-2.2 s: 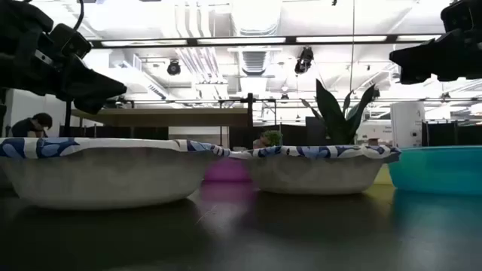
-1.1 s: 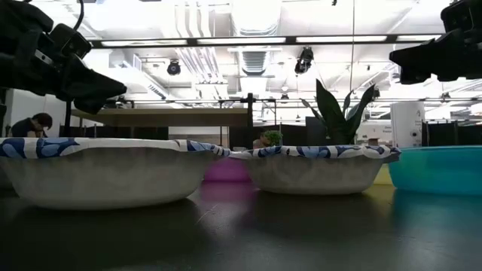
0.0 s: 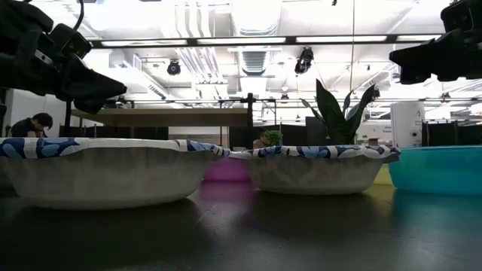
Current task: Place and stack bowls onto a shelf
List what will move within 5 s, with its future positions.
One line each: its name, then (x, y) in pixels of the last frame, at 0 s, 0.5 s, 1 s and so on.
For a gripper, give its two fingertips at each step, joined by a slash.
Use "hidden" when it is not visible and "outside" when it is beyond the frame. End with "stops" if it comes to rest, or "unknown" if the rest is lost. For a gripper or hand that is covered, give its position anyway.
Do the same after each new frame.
left gripper: (127, 89)/(124, 86) (127, 88)/(125, 85) (125, 43)/(122, 37) (120, 11)/(116, 6) (119, 1)/(114, 0) (124, 2)/(119, 1) (128, 6)/(124, 2) (132, 11)/(129, 4) stops
right gripper: (389, 55)/(390, 59) (389, 54)/(390, 58) (377, 36)/(378, 40) (361, 19)/(362, 23) (342, 23)/(344, 26) (322, 57)/(327, 58) (310, 84)/(315, 84) (298, 110)/(303, 110) (296, 138)/(301, 136) (310, 167)/(313, 165) (307, 152)/(310, 149)

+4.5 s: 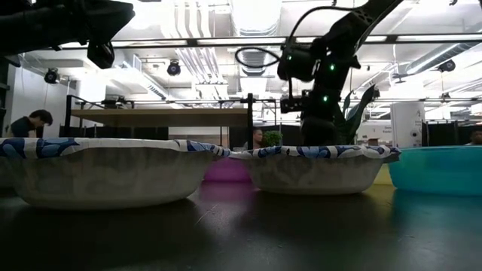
orange plastic bowl: hidden hidden (301, 124) (264, 59) (229, 37) (211, 76) (212, 97) (212, 101) stops
right gripper: (310, 167)/(313, 165) (307, 152)/(310, 149) (297, 125)/(299, 124) (259, 56)/(261, 56) (223, 35)/(225, 35) (205, 80)/(207, 79) (206, 103)/(208, 100) (206, 105)/(208, 103) (214, 79)/(217, 79) (227, 35)/(231, 36) (256, 42)/(259, 45)

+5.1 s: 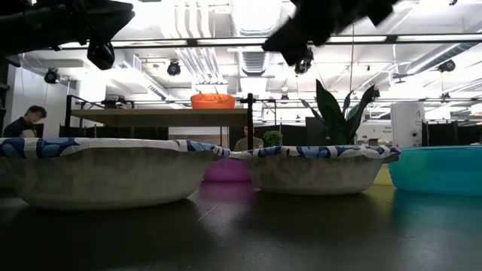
white paper bowl with patterned rim: (53, 168) (53, 168) (53, 168) (53, 168) (53, 168) (53, 167) (66, 135) (126, 77) (155, 58) (140, 80) (136, 94)
left gripper: (135, 14)/(133, 5) (143, 27)/(140, 19) (165, 35)/(164, 25) (104, 100)/(113, 95) (75, 142)/(87, 138) (71, 160)/(80, 157) (97, 124)/(100, 120) (140, 56)/(141, 53) (155, 42)/(156, 39) (147, 77)/(148, 75) (145, 96)/(146, 93)
right gripper: (262, 46)/(266, 49) (286, 86)/(292, 89) (307, 74)/(310, 69) (332, 45)/(336, 48) (343, 35)/(347, 40) stops

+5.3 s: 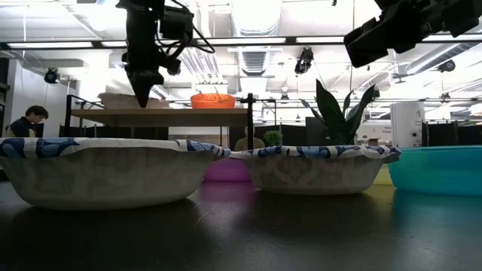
pink plastic bowl: (227, 168) (227, 168) (227, 168) (227, 168) (227, 168) (227, 168) (227, 168) (227, 168) (227, 137) (218, 63) (214, 57)
left gripper: (143, 108)/(144, 104) (145, 99)/(141, 96) (163, 66)/(167, 59) (154, 29)/(153, 26) (149, 0)/(144, 0) (158, 0)/(154, 0) stops
right gripper: (343, 38)/(347, 44) (344, 46)/(347, 50) (321, 44)/(323, 49) (280, 57)/(284, 61) (240, 75)/(245, 79) (210, 106)/(215, 110) (210, 123)/(214, 125) (215, 161)/(219, 160) (218, 127)/(221, 127) (214, 44)/(217, 45) (210, 39)/(212, 41)

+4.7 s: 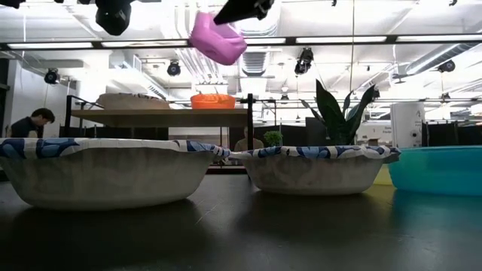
pink plastic bowl: (218, 40) (212, 68) (209, 92) (210, 99) stops
white paper bowl with patterned rim: (104, 172) (104, 172) (104, 172) (104, 172) (104, 172) (104, 172) (104, 171) (104, 169) (109, 153) (137, 78) (146, 54)
left gripper: (161, 1)/(157, 0) (161, 1)/(157, 0) (161, 1)/(157, 0) (162, 1)/(157, 0) (163, 16)/(159, 12) (165, 55)/(163, 41) (157, 91)/(157, 77) (142, 125)/(143, 116) (130, 140)/(132, 136) (134, 75)/(136, 72) (133, 52)/(134, 49)
right gripper: (214, 21)/(216, 23) (207, 51)/(210, 53) (204, 70)/(207, 72) (207, 71)/(212, 74) (227, 69)/(232, 73) (267, 64)/(270, 68) (286, 65)/(289, 68) (291, 69)/(294, 72) (296, 72)/(299, 76) stops

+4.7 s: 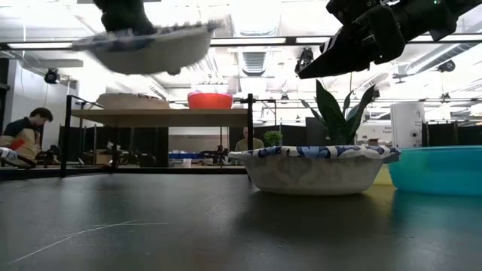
white paper bowl with patterned rim: (148, 48) (144, 57) (141, 67) (137, 76) (138, 80) (134, 90) (132, 97) stops
left gripper: (136, 50)/(137, 47) (131, 54)/(133, 51) (127, 58)/(128, 56) (122, 62)/(123, 60) (124, 67)/(126, 65) (125, 68)/(131, 67) (128, 80)/(137, 78) (151, 44)/(154, 34) (152, 49)/(155, 43) (151, 52)/(154, 47) (151, 52)/(154, 47)
right gripper: (297, 75)/(300, 78) (297, 74)/(300, 78) (297, 74)/(300, 77) (297, 73)/(300, 77) (297, 73)/(300, 77) (297, 73)/(300, 77) (297, 73)/(300, 77) (293, 59)/(295, 64) (292, 39)/(295, 45) (291, 63)/(294, 66) (289, 98)/(292, 97)

